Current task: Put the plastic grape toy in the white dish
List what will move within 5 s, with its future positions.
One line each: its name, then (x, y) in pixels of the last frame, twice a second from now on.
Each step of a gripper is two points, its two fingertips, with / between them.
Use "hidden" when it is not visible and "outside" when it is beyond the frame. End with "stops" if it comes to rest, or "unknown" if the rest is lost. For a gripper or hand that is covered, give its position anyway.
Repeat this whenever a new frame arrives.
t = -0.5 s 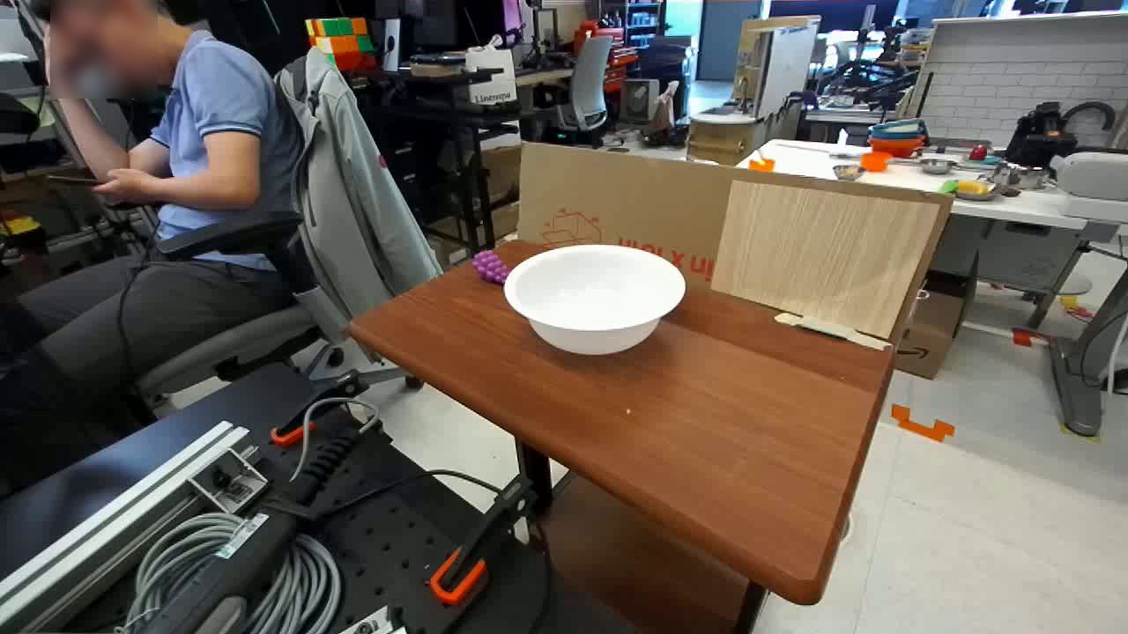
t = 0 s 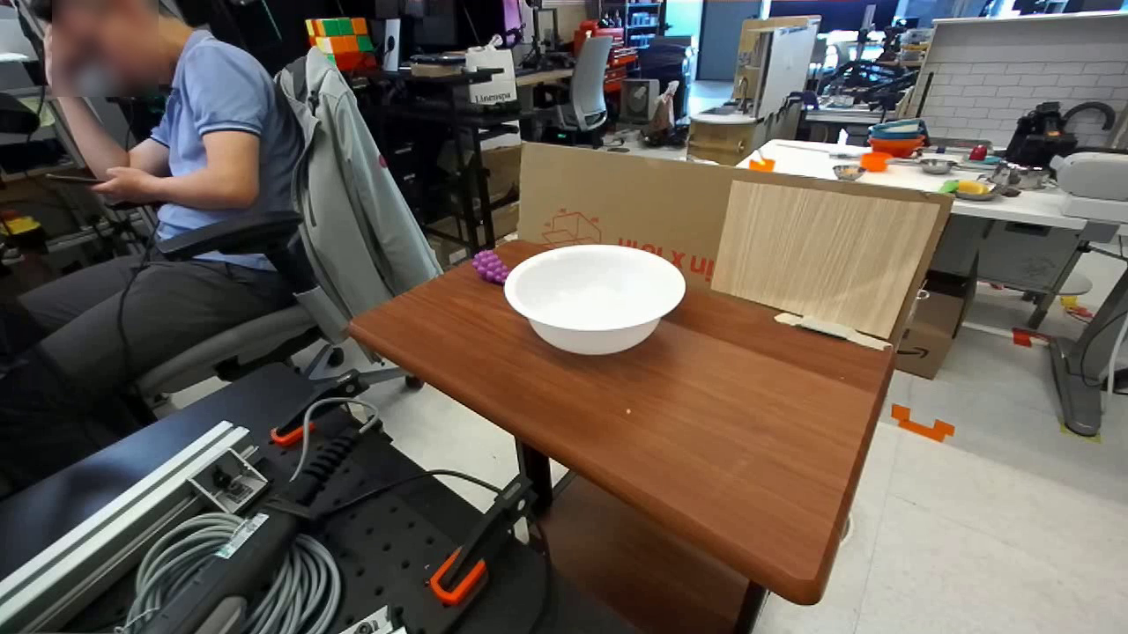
robot gripper: outside outside outside outside outside outside (326, 82)/(451, 73) (371, 137)/(475, 129) (407, 182)/(493, 175) (434, 213)/(510, 206) (437, 220)/(512, 215)

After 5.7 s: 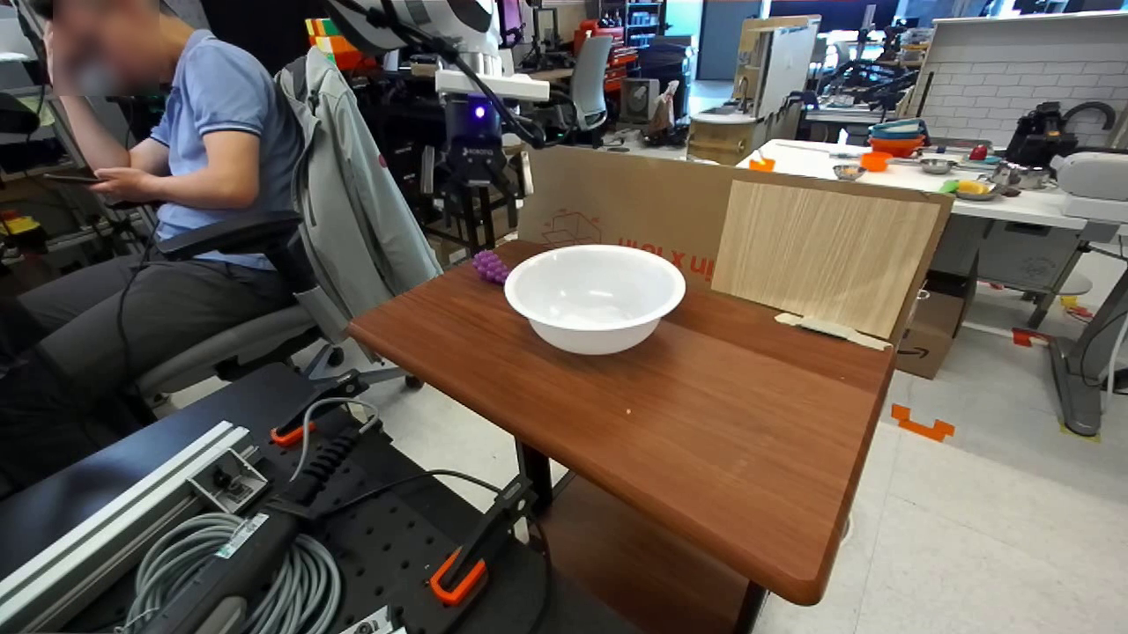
purple plastic grape toy: (492, 268) (492, 268) (492, 268) (492, 268) (492, 268) (485, 250) (490, 224) (530, 174) (570, 152) (603, 214) (606, 285)
robot gripper: (441, 227)/(513, 225) (443, 240)/(512, 236) (445, 252)/(510, 247) (452, 271)/(515, 265) (469, 285)/(515, 276) (470, 269)/(502, 261) (480, 245)/(505, 238) (516, 198)/(547, 193) (554, 179)/(588, 177) (585, 236)/(619, 238) (585, 289)/(620, 294)

